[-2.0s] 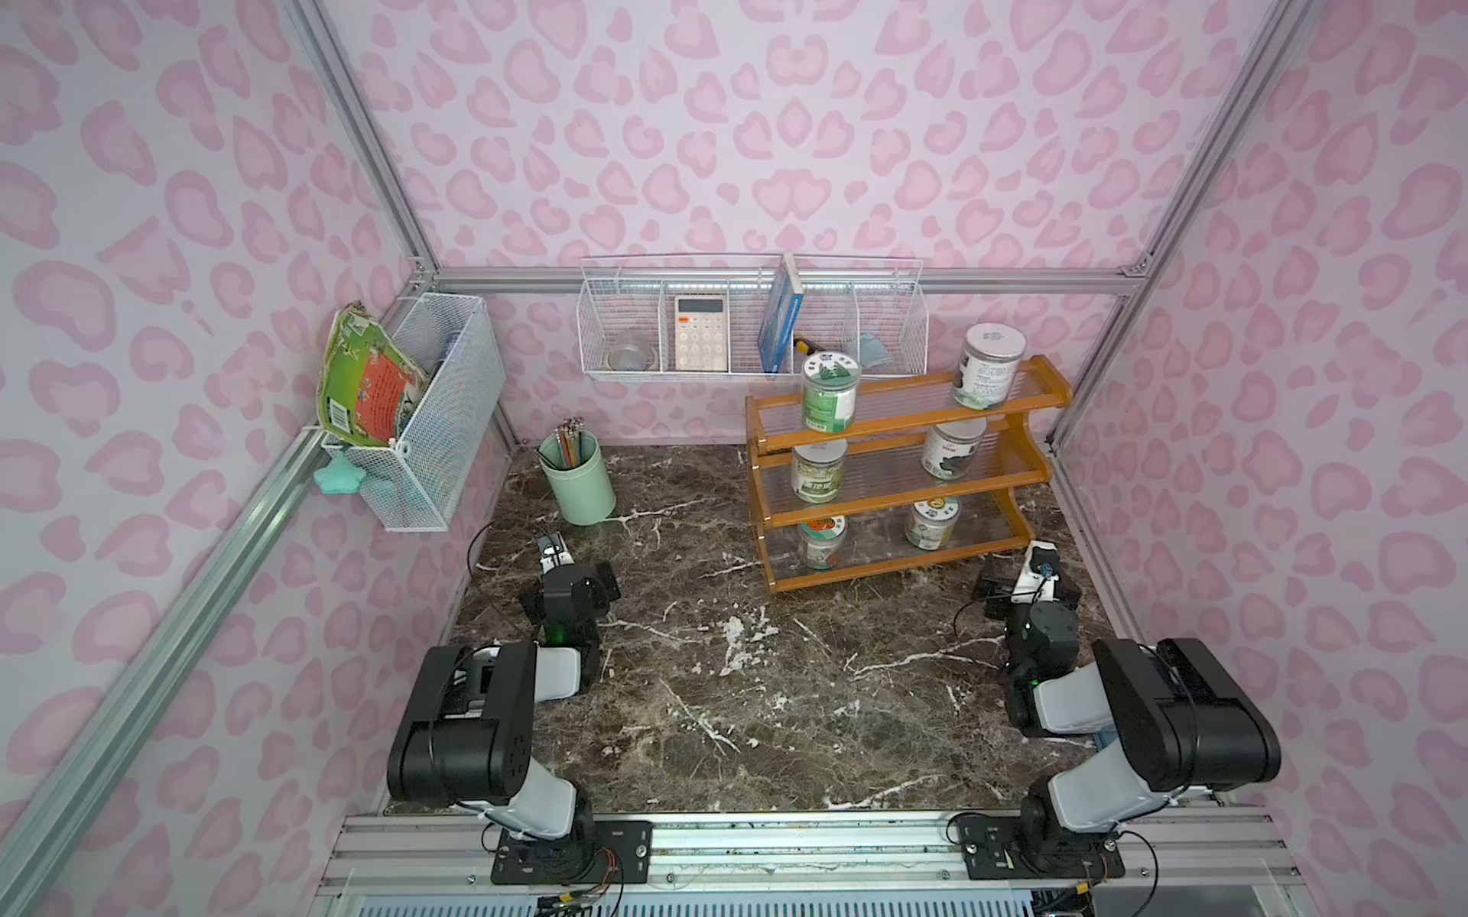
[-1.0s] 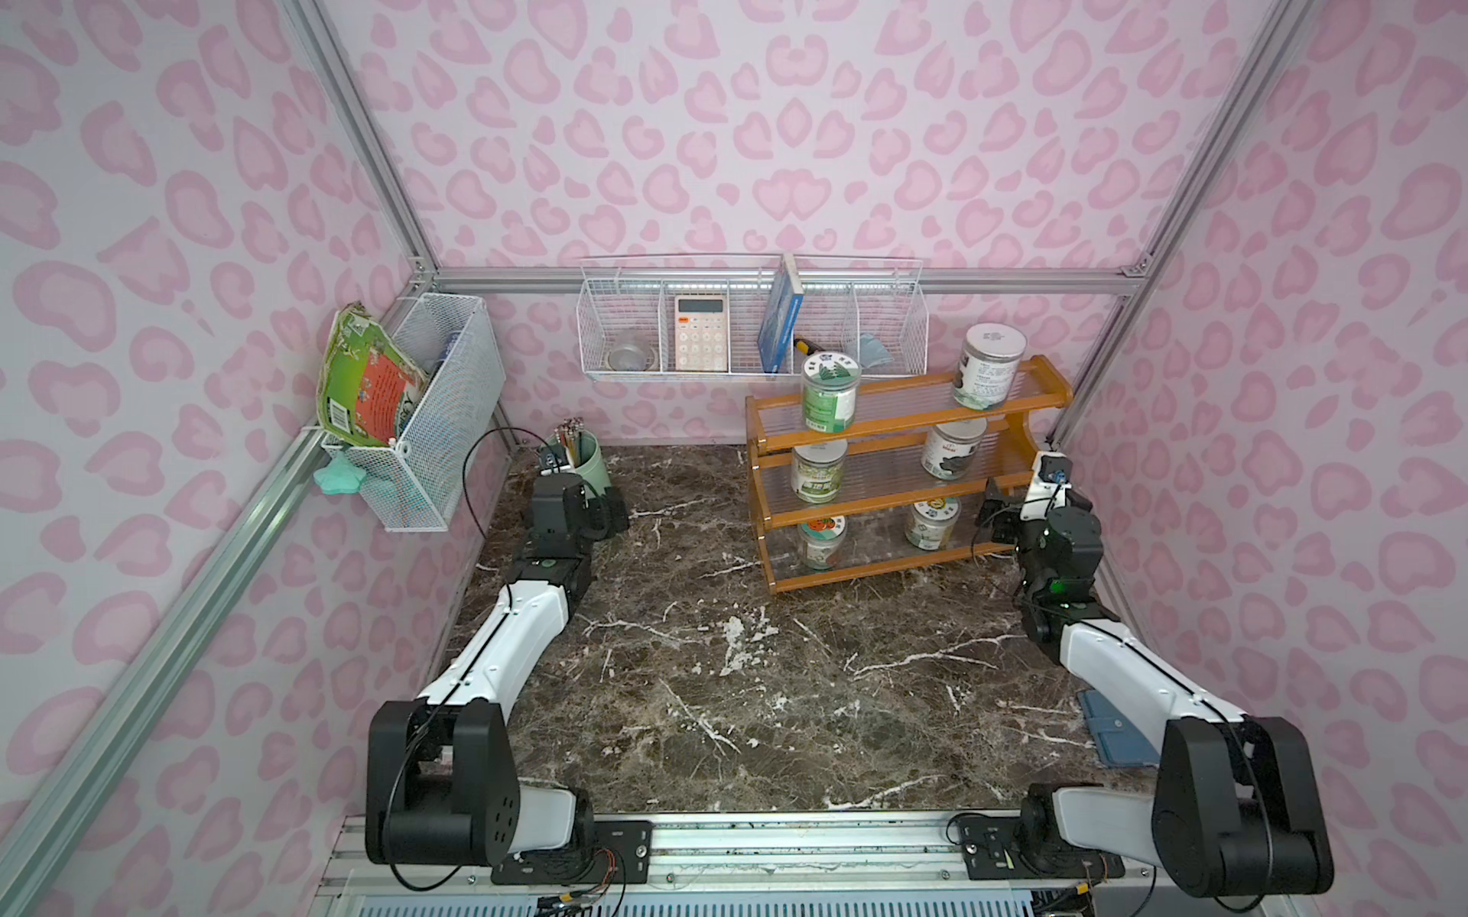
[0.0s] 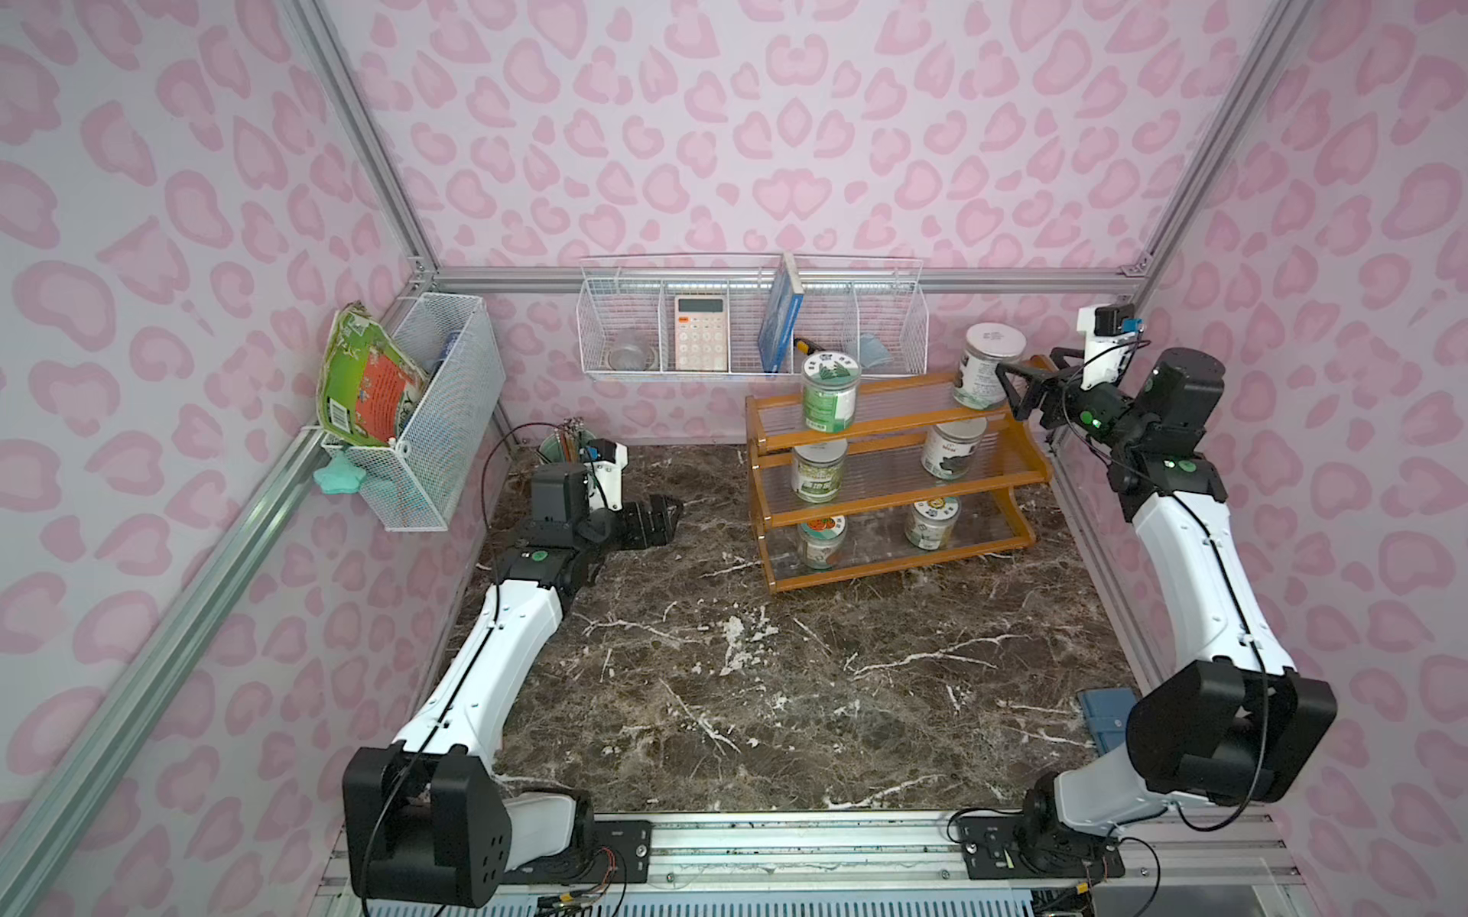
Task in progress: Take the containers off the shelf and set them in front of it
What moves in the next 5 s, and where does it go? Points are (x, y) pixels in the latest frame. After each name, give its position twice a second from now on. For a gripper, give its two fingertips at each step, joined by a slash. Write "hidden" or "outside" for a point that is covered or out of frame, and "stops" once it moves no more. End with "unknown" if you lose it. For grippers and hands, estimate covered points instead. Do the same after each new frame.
white-lidded container with grey label: (989, 367) (989, 367) (989, 367) (993, 368) (1004, 395) (1021, 468) (1007, 559) (1021, 587) (1030, 575) (1041, 575) (1034, 587)
robot's left gripper: (631, 509)/(681, 506) (632, 510)/(682, 506) (632, 510)/(683, 507) (632, 510)/(683, 506) (633, 511)/(683, 506) (636, 509)/(686, 505) (658, 514)/(708, 515) stops
robot's right gripper: (1000, 367)/(1053, 352) (979, 361)/(1031, 348) (964, 358)/(1016, 345) (970, 357)/(1011, 349) (982, 369)/(1030, 359) (992, 458)/(1047, 452) (984, 545)/(1036, 550) (1000, 571)/(1052, 589) (1011, 556)/(1059, 583) (1037, 554)/(1083, 584) (1023, 566)/(1070, 591)

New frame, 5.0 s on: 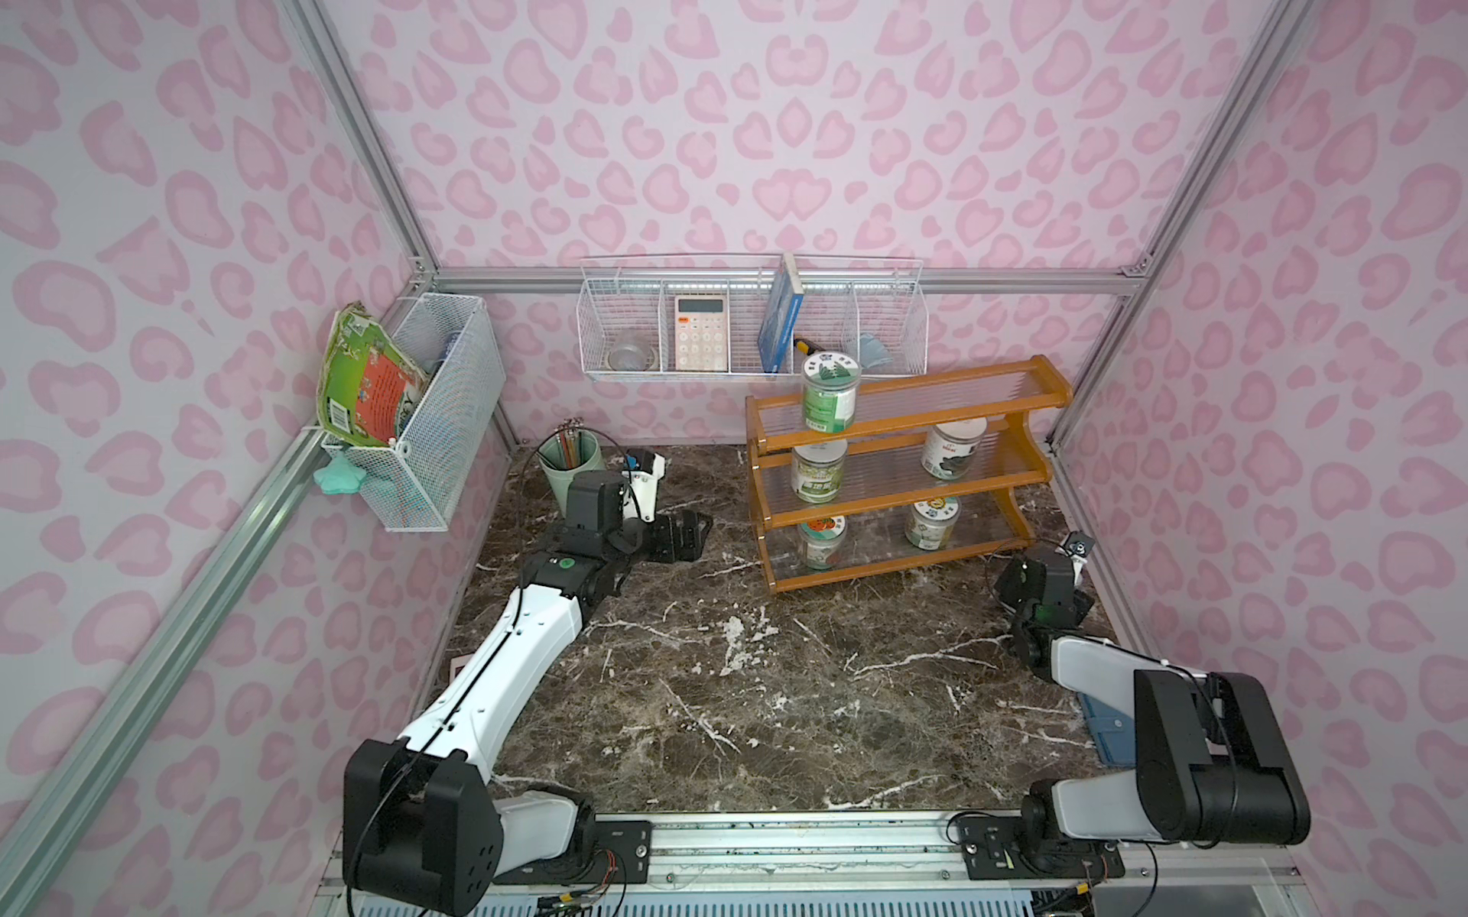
robot's left gripper: (660, 518)/(712, 522) (659, 517)/(711, 521) (659, 517)/(711, 521) (701, 505)/(754, 520) (750, 441)/(802, 469) (784, 399)/(832, 428) (799, 385)/(846, 411) (809, 372)/(855, 397) (808, 378)/(855, 401) (815, 372)/(862, 396) (821, 373)/(858, 393)
robot's right gripper: (1023, 566)/(1070, 591) (1011, 567)/(1065, 594) (1017, 539)/(1077, 568) (1022, 518)/(1088, 543) (1006, 519)/(1072, 535) (995, 522)/(1058, 535) stops

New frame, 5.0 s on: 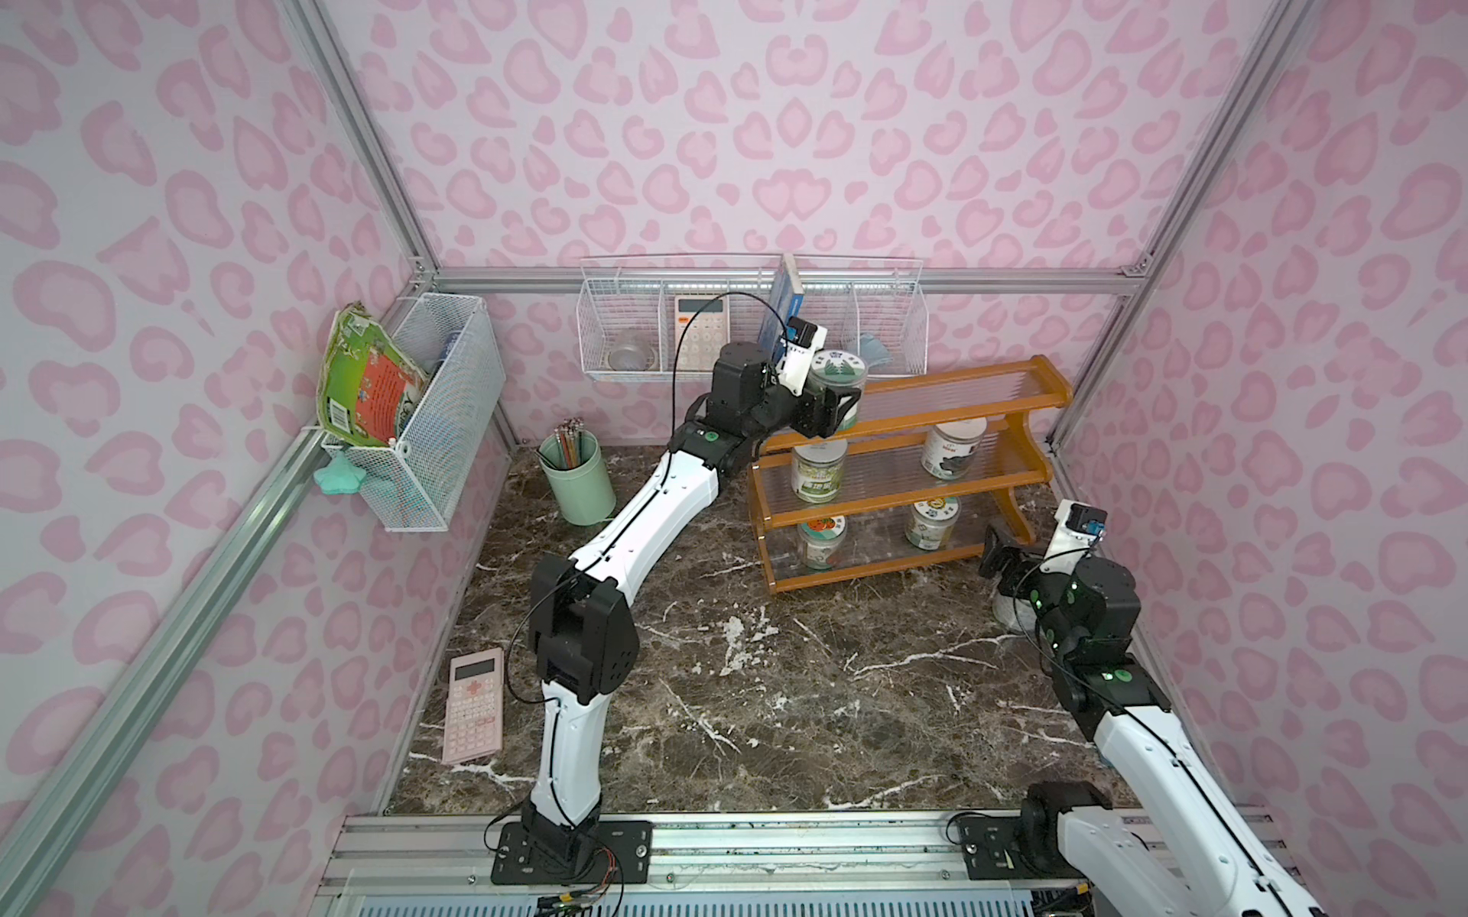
green-labelled container: (835, 390) (830, 383) (871, 462) (900, 532) (911, 564) (919, 586) (927, 603) stops
robot's left gripper: (821, 373)/(858, 393) (816, 365)/(857, 389) (857, 436)/(895, 471) (890, 512)/(923, 547) (899, 545)/(931, 579) (907, 564)/(936, 598) (919, 580)/(946, 617) (918, 585)/(947, 622) (906, 581)/(942, 625) (893, 554)/(935, 598) (829, 493)/(888, 517)
robot's right gripper: (991, 526)/(1053, 538) (1004, 519)/(1067, 533) (1029, 517)/(1093, 533) (1037, 519)/(1102, 536) (1043, 518)/(1109, 535) (1042, 526)/(1106, 545) (1039, 529)/(1103, 547) (1039, 530)/(1103, 548) (1039, 530)/(1103, 547) (1031, 529)/(1092, 545) (1004, 529)/(1058, 536)

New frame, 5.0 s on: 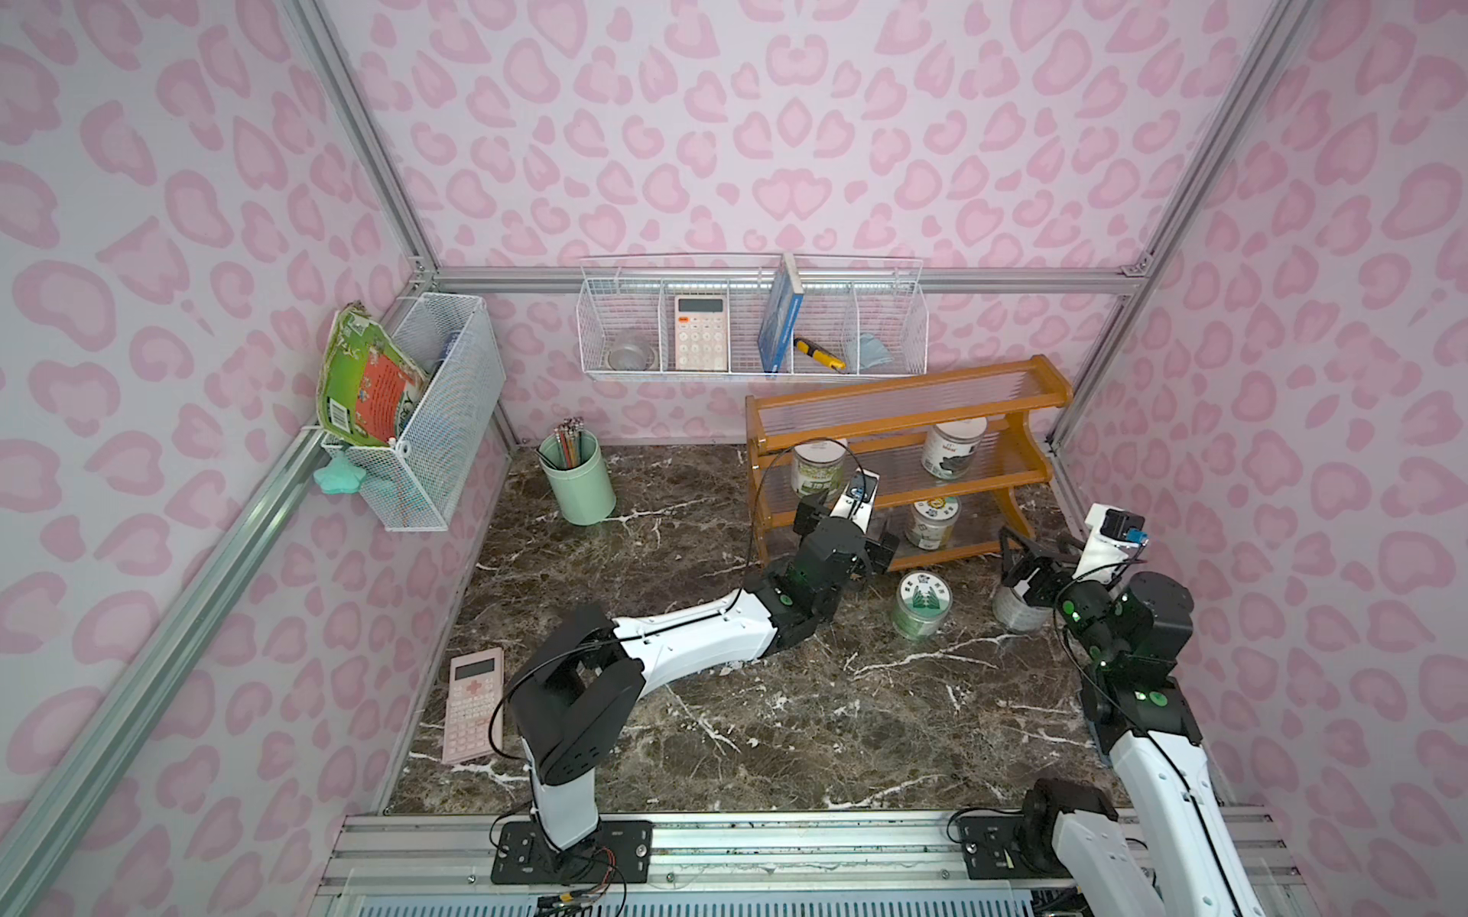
robot's left gripper: (829, 493)/(888, 517) (775, 489)/(836, 502) (779, 484)/(838, 500) (793, 470)/(853, 485) (795, 461)/(855, 472) (796, 452)/(857, 460) (797, 445)/(857, 450) (788, 444)/(846, 449) (792, 445)/(839, 449) (792, 447)/(842, 452) (799, 450)/(850, 457)

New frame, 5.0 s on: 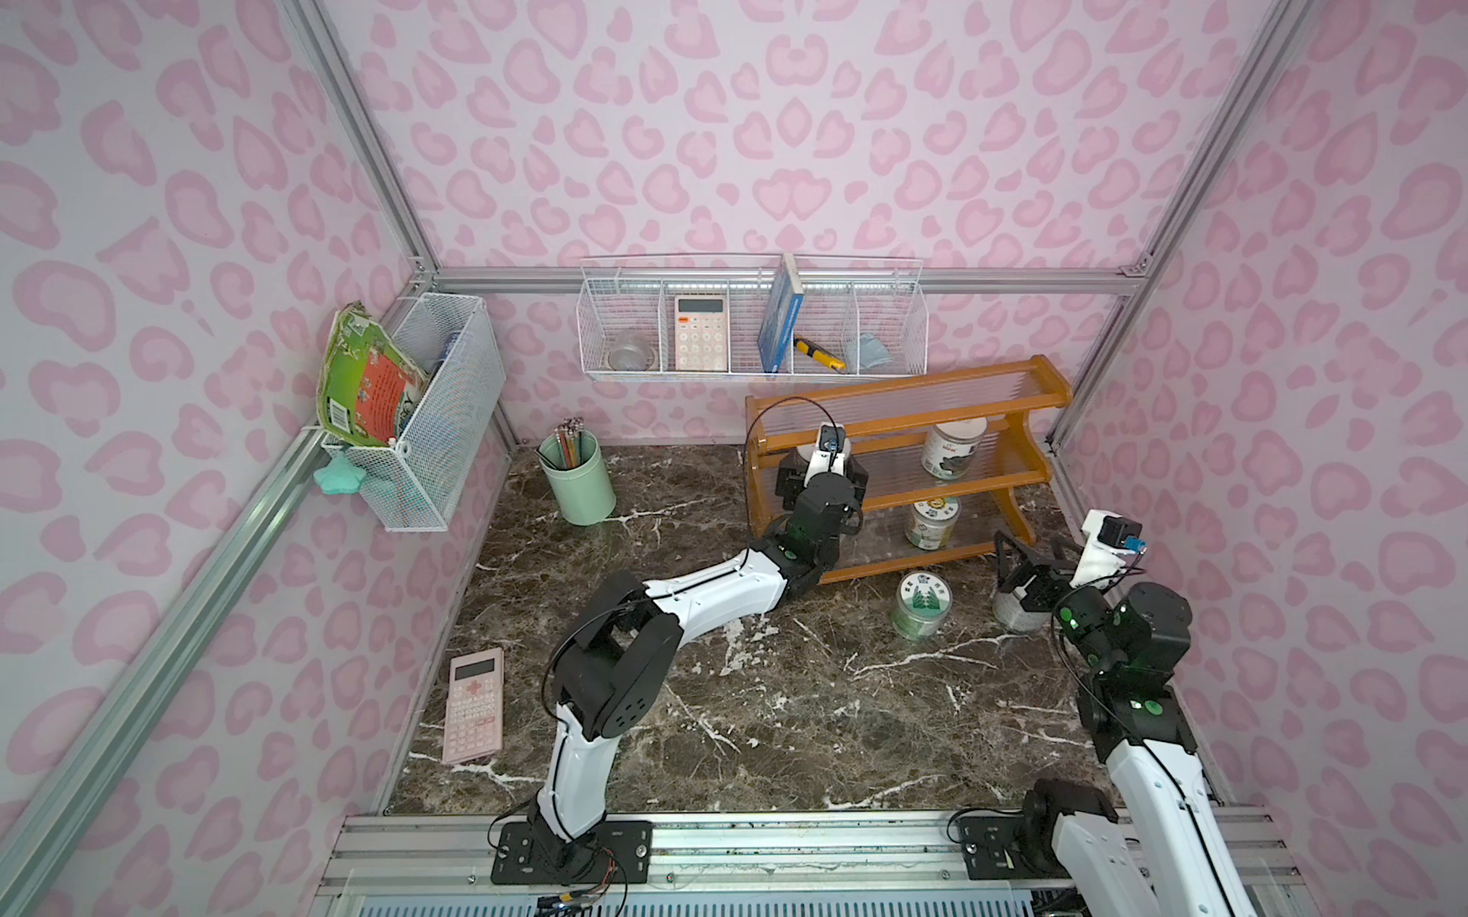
white-lidded container with yellow-green label: (821, 470) (828, 477) (839, 508) (842, 544) (830, 587) (817, 616) (809, 618) stops
robot's left gripper: (798, 450)/(850, 457) (806, 458)/(858, 467) (818, 483)/(873, 495) (824, 530)/(879, 550) (807, 572)/(860, 593) (794, 601)/(843, 623) (788, 604)/(836, 623) (777, 604)/(832, 624) (780, 591)/(839, 612) (751, 552)/(813, 570) (727, 548)/(783, 561)
robot's right gripper: (999, 533)/(1052, 537) (1000, 533)/(1053, 536) (1001, 533)/(1055, 536) (1001, 535)/(1055, 537) (995, 543)/(1048, 544) (991, 545)/(1043, 545) (984, 546)/(1037, 545) (980, 548)/(1032, 547) (970, 548)/(1020, 545) (965, 509)/(1019, 503) (958, 469)/(1010, 454)

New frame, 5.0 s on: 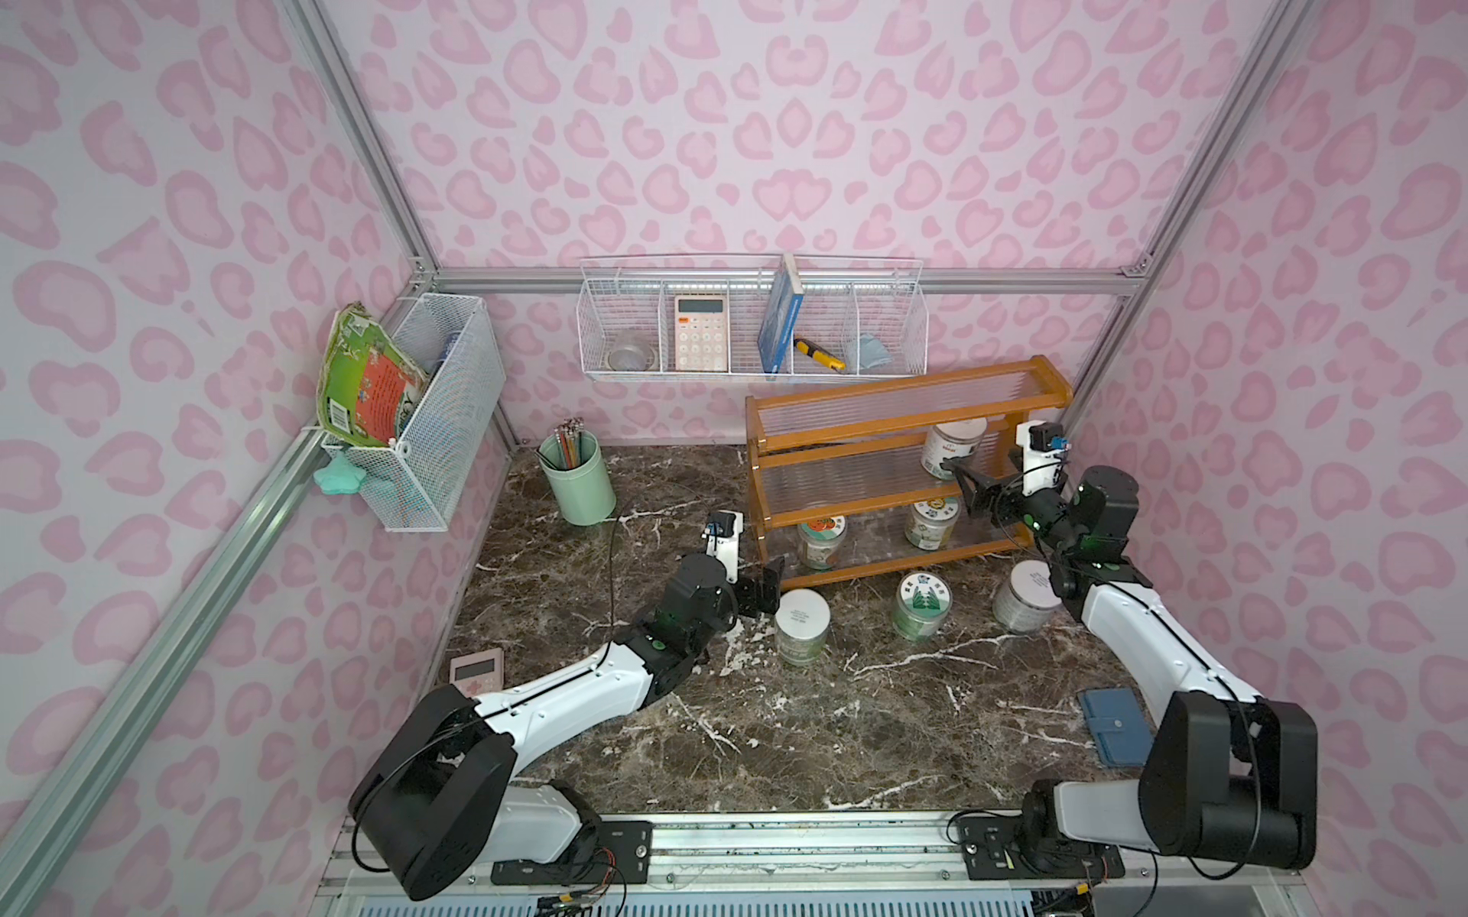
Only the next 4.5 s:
white container with dark green picture: (952, 447) (952, 447) (952, 447) (952, 447) (952, 447) (952, 447) (966, 462) (994, 492) (1024, 536) (1030, 592)
robot's right gripper: (957, 468)/(1009, 452) (952, 461)/(1003, 444) (944, 446)/(994, 427) (937, 437)/(985, 418) (931, 429)/(979, 410) (933, 429)/(974, 412) (944, 448)/(987, 432) (970, 473)/(1020, 460) (996, 522)/(1055, 521) (1002, 580)/(1061, 597)

